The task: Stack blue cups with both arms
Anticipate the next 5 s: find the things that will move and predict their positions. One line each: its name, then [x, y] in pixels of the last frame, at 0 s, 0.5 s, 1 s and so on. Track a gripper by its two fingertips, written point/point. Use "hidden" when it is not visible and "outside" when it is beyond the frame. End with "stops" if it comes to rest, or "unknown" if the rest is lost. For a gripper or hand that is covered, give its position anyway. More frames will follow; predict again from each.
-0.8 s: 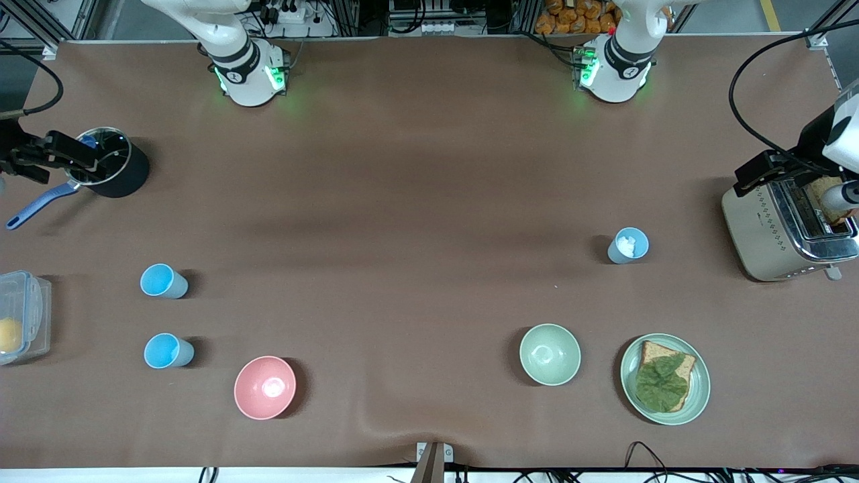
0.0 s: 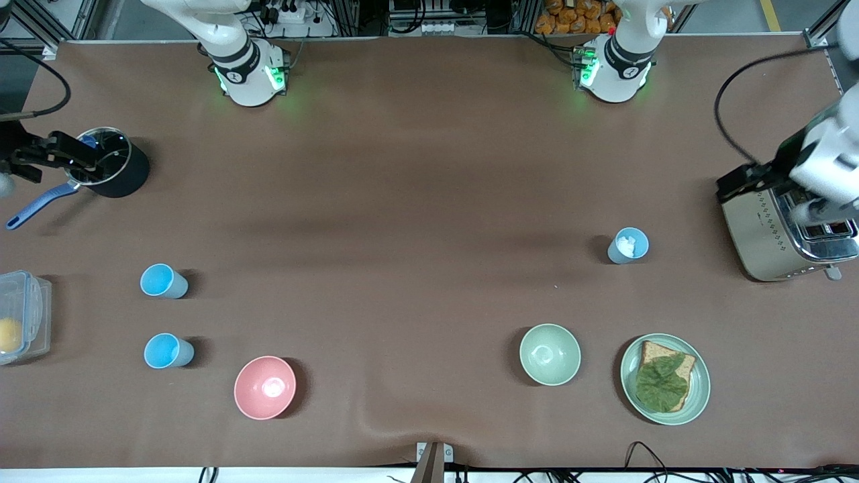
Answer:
blue cup: [164, 282] [164, 282] [164, 282] [164, 282] [165, 282] [165, 282] [168, 275] [175, 250] [242, 225] hidden hidden
pale blue cup: [628, 246] [628, 246] [628, 246] [625, 246] [578, 244] [499, 230] [433, 228] [412, 231] [413, 231] hidden hidden
robot's left gripper: [721, 200]/[774, 192] [669, 242]/[710, 238] [640, 242]/[673, 240] [636, 247]/[643, 247] [599, 249]/[600, 249] [509, 229]/[510, 229] [435, 224]/[436, 224] [416, 230]/[429, 224] [449, 232]/[482, 211] [582, 224]/[623, 200] [708, 200]/[761, 184]
robot's right gripper: [43, 178]/[100, 175] [44, 183]/[102, 182] [91, 235]/[136, 234] [129, 262]/[168, 262] [119, 274]/[156, 273] [140, 276]/[168, 275] [154, 275]/[157, 275] [159, 253]/[161, 252] [232, 233]/[234, 232] [352, 224]/[353, 223] [391, 226]/[392, 224]

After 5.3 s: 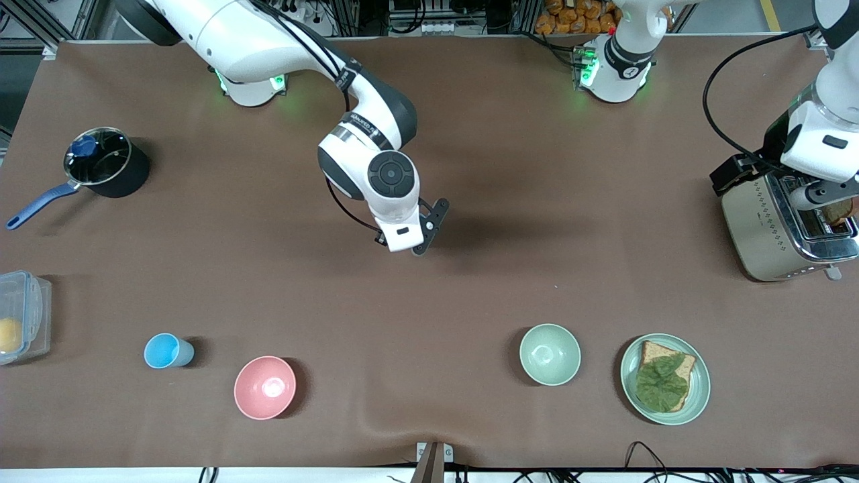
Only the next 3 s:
robot's right gripper: [394, 226]/[395, 224] [401, 226]/[402, 224] [394, 239]/[403, 222] [319, 260]/[348, 230] [187, 271]/[230, 248] [79, 233]/[129, 222] [38, 182]/[92, 178]

